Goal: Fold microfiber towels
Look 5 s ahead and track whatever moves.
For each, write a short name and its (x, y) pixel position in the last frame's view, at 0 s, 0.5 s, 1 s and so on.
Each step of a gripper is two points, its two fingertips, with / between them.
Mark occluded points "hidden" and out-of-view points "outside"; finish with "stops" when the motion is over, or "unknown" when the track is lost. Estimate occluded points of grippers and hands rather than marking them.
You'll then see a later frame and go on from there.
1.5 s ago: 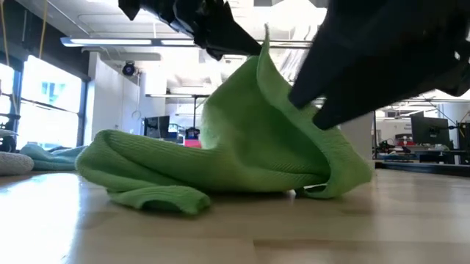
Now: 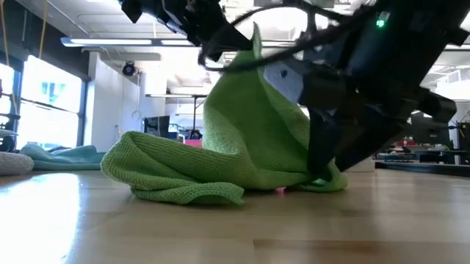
green microfiber towel: (229, 144) (236, 131) (243, 118) (252, 102) (270, 90) (280, 87) (282, 100) (282, 117) (283, 134) (287, 138) (292, 139)
robot's left gripper: (251, 46)/(251, 46) (248, 34)/(247, 34) (228, 33)/(228, 33) outside outside outside outside (215, 37)/(215, 37) (192, 82)/(192, 82) (184, 99)/(184, 99) (161, 76)/(161, 76)
robot's right gripper: (312, 168)/(335, 168) (340, 176)/(349, 174) (357, 135)/(357, 135) (359, 54)/(359, 54) (355, 29)/(355, 29) (362, 40)/(362, 40) outside (328, 20)/(328, 20) (381, 101)/(381, 101) (382, 73)/(382, 73) (389, 78)/(389, 78)

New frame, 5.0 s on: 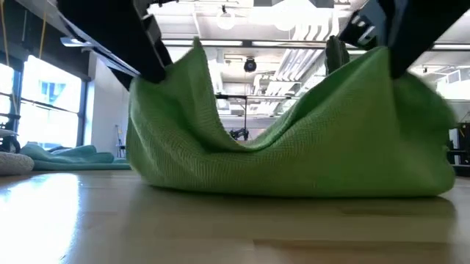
green microfiber towel: (292, 139) (281, 149) (270, 159) (266, 163) (264, 164) (261, 167) (260, 170) (259, 171) (254, 171) (250, 173) (250, 173)
robot's left gripper: (161, 76)/(161, 76) (201, 99)/(201, 99) (191, 111)/(191, 111) (199, 128)/(199, 128) (197, 133)/(197, 133) (194, 135)/(194, 135) (186, 133)/(186, 133) (182, 141)/(182, 141) (167, 132)/(173, 138) stops
robot's right gripper: (389, 78)/(389, 78) (333, 113)/(333, 113) (314, 131)/(314, 131) (320, 137)/(320, 137) (314, 148)/(312, 148) (312, 147)/(307, 144) (315, 153)/(310, 149) (316, 172)/(312, 167) (314, 174)/(310, 169) (319, 180)/(314, 175) (320, 182)/(315, 176)

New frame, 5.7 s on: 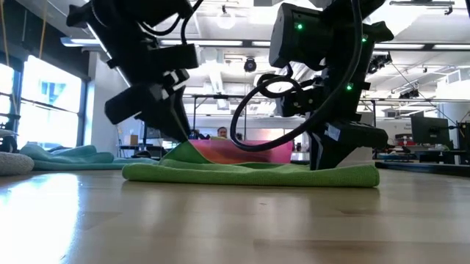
green microfiber towel: (250, 173) (250, 173) (248, 172) (251, 175) (252, 175) (251, 175) (249, 176) (249, 176) (254, 176) (274, 177) (285, 178)
robot's left gripper: (188, 133)/(185, 138) (185, 143)/(183, 146) (176, 145)/(176, 145) (175, 140)/(176, 146) (165, 157)/(158, 160) (141, 180)/(134, 182) (167, 147)/(159, 144) (152, 138)/(140, 135) (111, 142)/(95, 142) (87, 142)/(66, 140) (94, 134)/(73, 132)
robot's right gripper: (320, 182)/(315, 176) (319, 182)/(315, 176) (319, 182)/(315, 176) (319, 181)/(315, 176) (311, 157)/(308, 153) (306, 156)/(304, 152) (311, 156)/(308, 153) (301, 155)/(299, 154) (307, 194)/(309, 190) (364, 190)/(360, 184) (290, 129)/(287, 129)

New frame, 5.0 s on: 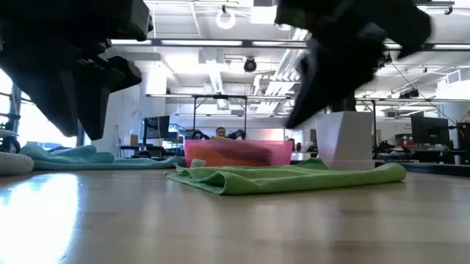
green microfiber towel: (285, 178) (285, 178) (285, 178) (285, 178) (284, 175) (281, 162) (287, 157) (310, 152) (322, 153) stops
robot's left gripper: (94, 134)/(73, 132) (79, 134)/(53, 131) (79, 134)/(52, 131) (79, 134)/(53, 131) (91, 131)/(66, 129) (211, 98)/(194, 101) (249, 143)/(244, 148) (237, 164)/(230, 173) (245, 152)/(236, 162) (266, 137)/(263, 140) (279, 162)/(277, 163)
robot's right gripper: (290, 129)/(287, 129) (233, 154)/(233, 152) (228, 176)/(229, 174) (228, 196)/(230, 191) (242, 185)/(242, 185) (250, 125)/(250, 125) (266, 113)/(266, 113) (323, 102)/(323, 102) (349, 102)/(349, 102) (344, 98)/(344, 98) (337, 96)/(337, 96)

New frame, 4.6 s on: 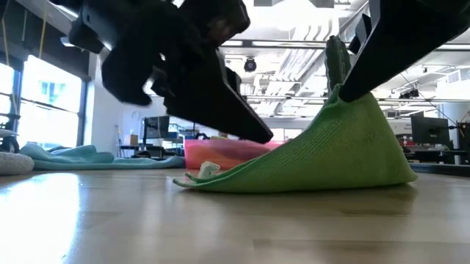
green microfiber towel: (325, 153) (325, 153) (325, 153) (321, 150) (314, 146) (309, 144) (299, 144) (275, 150) (283, 155) stops
robot's left gripper: (270, 135)/(267, 136) (281, 160)/(279, 161) (305, 113)/(310, 109) (294, 153)/(297, 154) (256, 193)/(249, 201) (225, 174)/(216, 184) (220, 175)/(220, 175) (197, 149)/(196, 149) (239, 135)/(239, 135) (253, 137)/(253, 137) (252, 142)/(252, 142)
robot's right gripper: (343, 98)/(343, 98) (339, 96)/(339, 96) (345, 97)/(345, 97) (324, 98)/(324, 98) (337, 63)/(337, 63) (360, 83)/(360, 83) (359, 82)/(359, 82) (387, 97)/(387, 97) (349, 137)/(349, 137) (334, 140)/(334, 140) (325, 140)/(325, 140)

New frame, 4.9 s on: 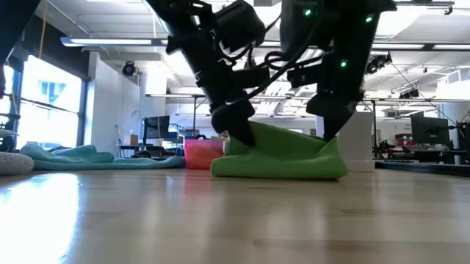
green microfiber towel: (280, 155) (278, 157) (274, 159) (271, 161) (273, 164) (270, 168) (262, 176) (258, 178) stops
robot's left gripper: (252, 142)/(252, 143) (250, 146)/(250, 146) (246, 152)/(246, 152) (237, 147)/(240, 154) (239, 157)/(240, 165) (235, 141)/(234, 154) (222, 181)/(209, 185) (224, 176)/(216, 182) (223, 174)/(214, 181) (242, 148)/(236, 154) (193, 85)/(175, 77)
robot's right gripper: (328, 139)/(328, 139) (313, 143)/(313, 143) (306, 151)/(307, 149) (301, 142)/(305, 139) (308, 170)/(312, 167) (313, 183)/(315, 179) (321, 175)/(320, 175) (337, 159)/(339, 158) (339, 123)/(345, 130) (308, 99)/(318, 125) (323, 83)/(329, 112)

